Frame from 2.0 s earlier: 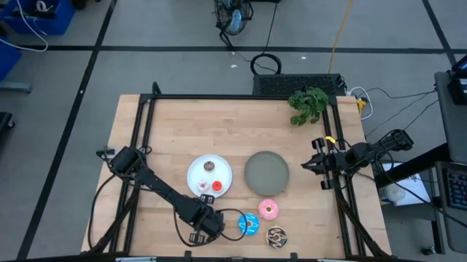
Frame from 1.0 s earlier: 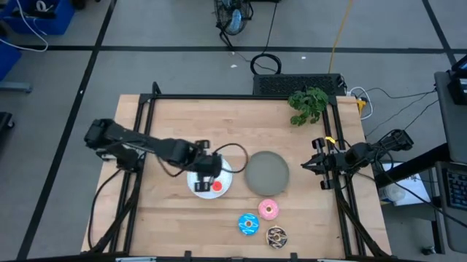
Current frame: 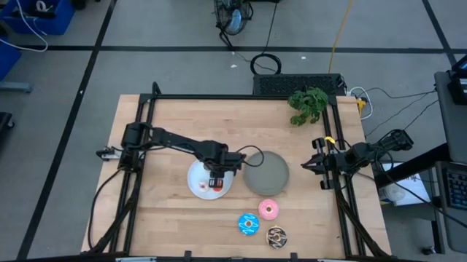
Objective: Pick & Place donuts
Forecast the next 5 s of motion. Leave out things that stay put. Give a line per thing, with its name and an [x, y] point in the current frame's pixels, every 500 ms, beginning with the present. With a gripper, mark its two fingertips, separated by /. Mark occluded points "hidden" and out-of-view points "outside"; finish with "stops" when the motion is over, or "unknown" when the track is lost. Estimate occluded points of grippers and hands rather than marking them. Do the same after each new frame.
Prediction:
robot's left gripper: [220, 166]/[219, 173] [222, 159]/[222, 172] [222, 160]/[222, 170] [224, 163]/[226, 173] [224, 166]/[226, 176] [224, 165]/[226, 175] [226, 164]/[228, 174] [223, 163]/[225, 173] [202, 156]/[203, 160] [188, 150]/[188, 150] [185, 151]/[185, 151]
robot's right gripper: [301, 167]/[301, 167] [302, 166]/[302, 166] [301, 167]/[301, 167] [284, 169]/[284, 169] [251, 174]/[251, 174] [230, 175]/[230, 175] [226, 174]/[226, 174] [232, 179]/[232, 179] [272, 178]/[272, 178] [283, 171]/[283, 171] [280, 167]/[280, 167]

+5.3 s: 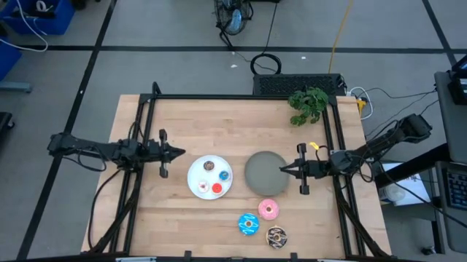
large blue donut: [249, 223] [249, 223] [249, 223] [249, 223] [249, 223] [249, 223] [249, 223] [249, 223] [250, 211] [255, 182] [263, 162]
robot's left gripper: [186, 151]/[186, 151] [186, 148]/[186, 148] [184, 137]/[184, 138] stops
robot's right gripper: [280, 168]/[280, 168] [276, 170]/[276, 170] [257, 187]/[257, 187] [249, 211]/[249, 211] [251, 211]/[251, 206] [241, 223]/[239, 213] [244, 222]/[242, 212] [245, 221]/[243, 212] [241, 213]/[241, 212] [254, 163]/[255, 163] [260, 158]/[260, 158]

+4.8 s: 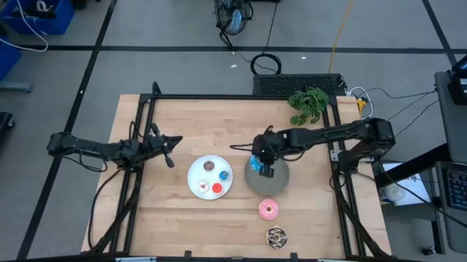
robot's right gripper: [258, 157]/[258, 157] [265, 160]/[265, 160] [263, 159]/[265, 156] [263, 156]/[267, 145] [258, 178]/[260, 166] [273, 220]/[274, 207] [276, 233]/[274, 220] [271, 226]/[271, 213] [269, 220]/[267, 210] [270, 215]/[270, 212] [271, 194]/[272, 193]

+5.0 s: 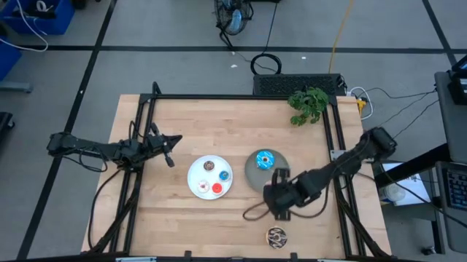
large chocolate striped donut: [277, 237] [277, 237] [277, 237] [277, 237] [277, 237] hidden hidden hidden hidden [271, 225] [260, 199]
robot's right gripper: [271, 194]/[272, 193] [278, 183]/[278, 182] [276, 181]/[277, 178] [272, 186]/[273, 175] [273, 190]/[274, 179] [264, 233]/[264, 230] [270, 234]/[269, 230] [274, 238]/[272, 224] [274, 236]/[272, 225] [271, 226]/[271, 224] [254, 190]/[254, 190]

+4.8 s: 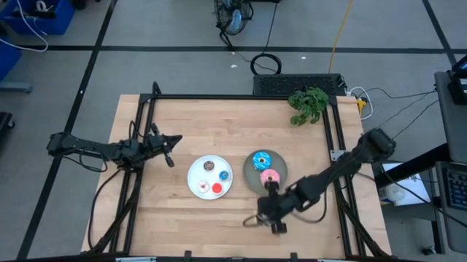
large chocolate striped donut: [266, 216] [251, 174] [254, 176] [255, 176] stops
robot's left gripper: [183, 136]/[183, 136] [183, 136]/[183, 137] [183, 137]/[183, 137] [183, 137]/[184, 137] [183, 137]/[184, 137] [183, 137]/[184, 137] [185, 142]/[185, 142] [193, 151]/[193, 152] [223, 175]/[223, 175] [244, 185]/[244, 185] [254, 177]/[254, 177]
robot's right gripper: [261, 212]/[261, 211] [248, 169]/[248, 168] [250, 169]/[250, 168] [252, 171]/[253, 164] [251, 173]/[252, 162] [255, 175]/[256, 163] stops

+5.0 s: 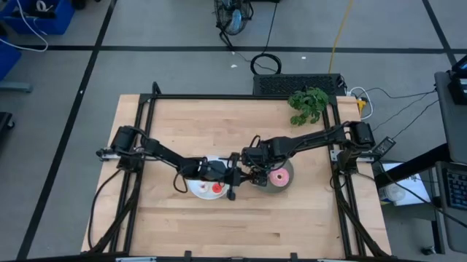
robot's left gripper: [254, 177]/[254, 177] [254, 171]/[254, 171] [257, 172]/[257, 172] [258, 178]/[258, 179] [256, 183]/[256, 184] [217, 170]/[217, 170] [191, 139]/[191, 139] [184, 130]/[184, 131] [183, 141]/[183, 141] [184, 145]/[184, 145] [184, 144]/[185, 146]
robot's right gripper: [254, 173]/[257, 161] [255, 169]/[258, 157] [256, 169]/[259, 157] [258, 179]/[260, 167] [260, 169]/[263, 157] [274, 170]/[274, 165] [290, 157]/[290, 157] [302, 152]/[302, 152] [297, 153]/[297, 153] stops

